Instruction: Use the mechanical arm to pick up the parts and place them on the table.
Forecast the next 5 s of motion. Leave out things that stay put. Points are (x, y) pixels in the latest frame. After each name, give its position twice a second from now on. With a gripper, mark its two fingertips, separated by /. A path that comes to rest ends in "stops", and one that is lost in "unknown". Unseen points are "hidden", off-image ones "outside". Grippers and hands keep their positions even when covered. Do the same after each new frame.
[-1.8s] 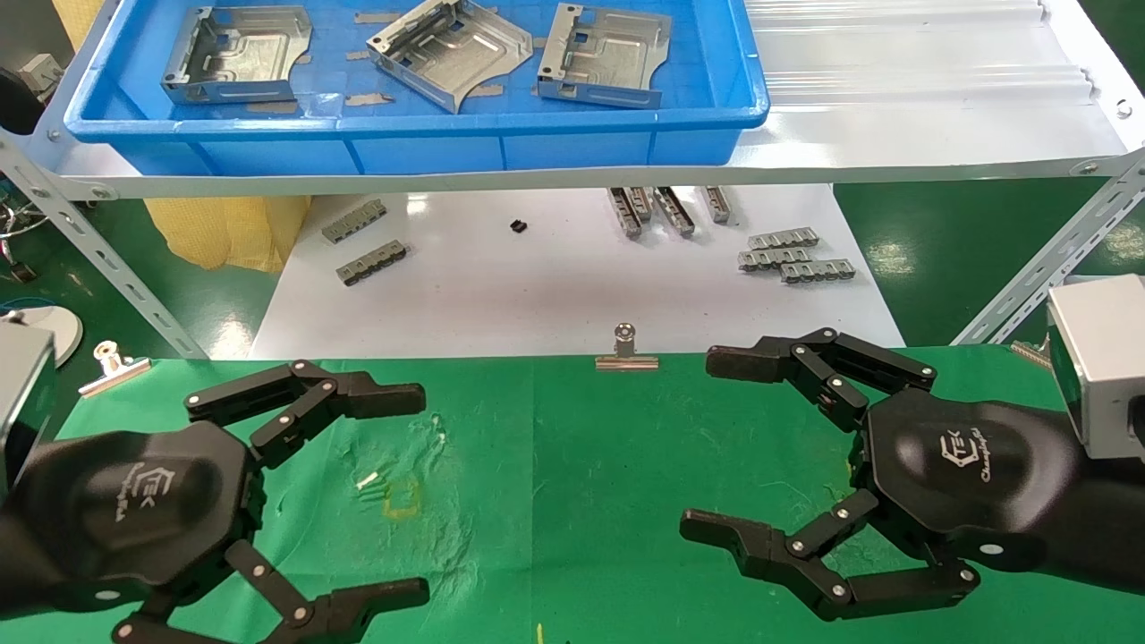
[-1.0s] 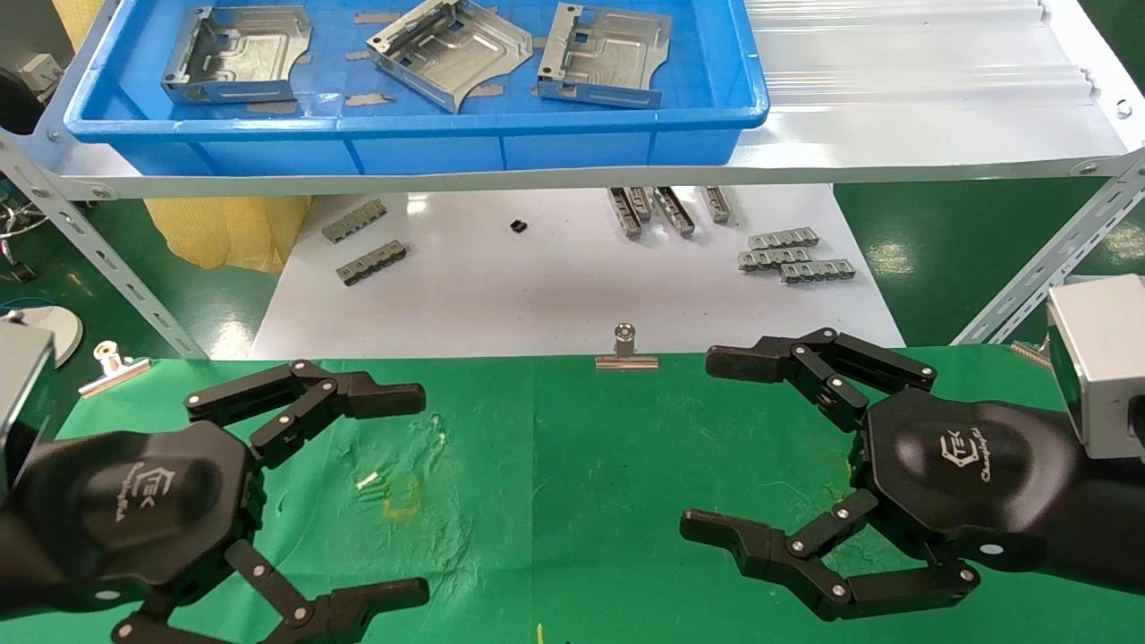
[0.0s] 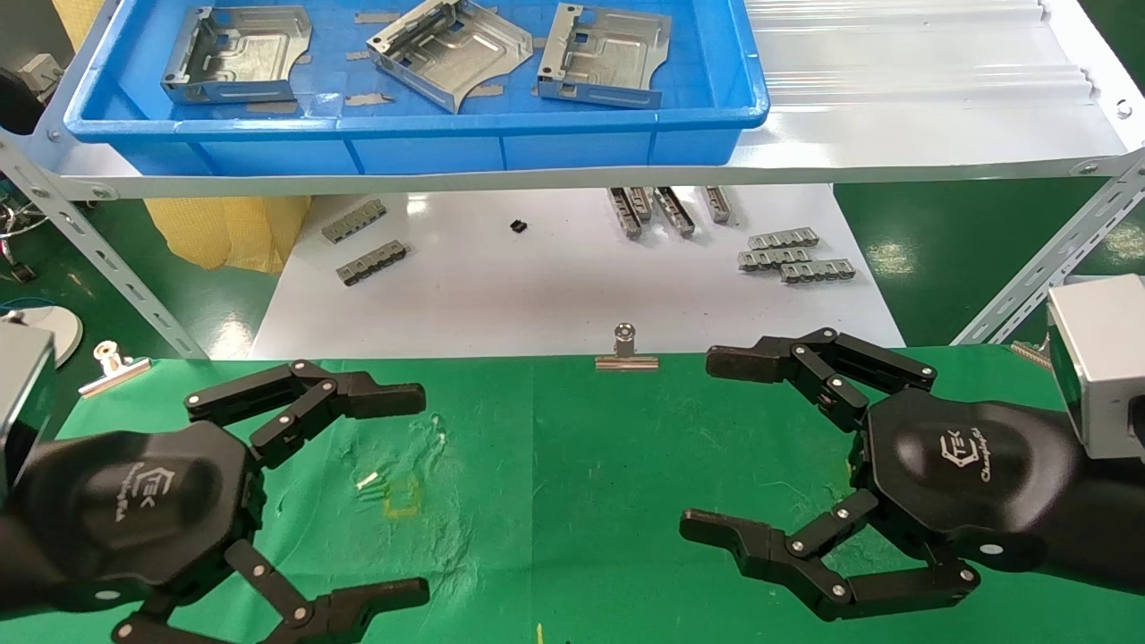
robot's left gripper: (431, 588)/(427, 425) (431, 588)/(427, 424) (431, 588)/(427, 424) (431, 588)/(427, 424) (431, 588)/(427, 425) (439, 485)/(427, 338) (455, 82)/(402, 14) (461, 40)/outside (465, 39)/(408, 3) (451, 31)/(413, 10) (429, 17)/(414, 10)
robot's right gripper: (779, 501)/(783, 363) (779, 501)/(783, 363) (777, 497)/(781, 365) (764, 478)/(768, 376) (751, 444)/(754, 399) (749, 426)/(750, 415) (749, 424)/(749, 417) (749, 424)/(749, 417) (749, 433)/(751, 408) (756, 461)/(760, 387) (772, 491)/(776, 368)

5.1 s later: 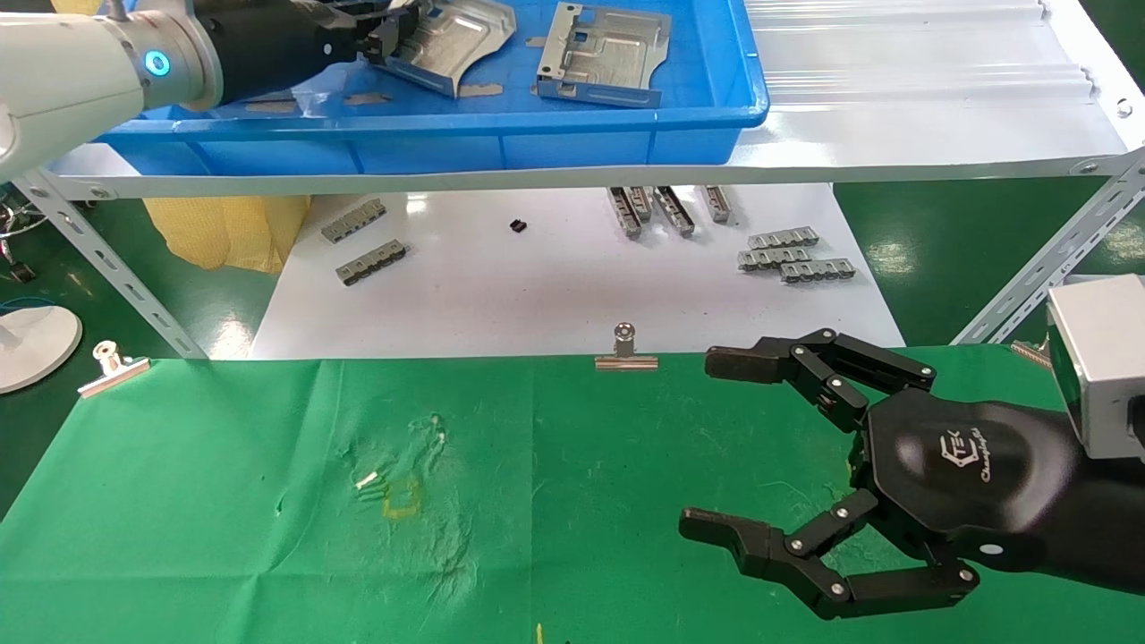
stamped silver metal bracket: (440, 39) (449, 4) (472, 59) (400, 207) (378, 403) (396, 497) (402, 485) stops
robot's left gripper: (428, 8)/(416, 2) outside outside (398, 135)/(393, 119) (406, 376)/(406, 362) (416, 447)/(417, 434) (419, 450)/(421, 433) (443, 448)/(439, 405) (444, 453)/(435, 380) (450, 451)/(435, 363) (448, 456)/(431, 357)

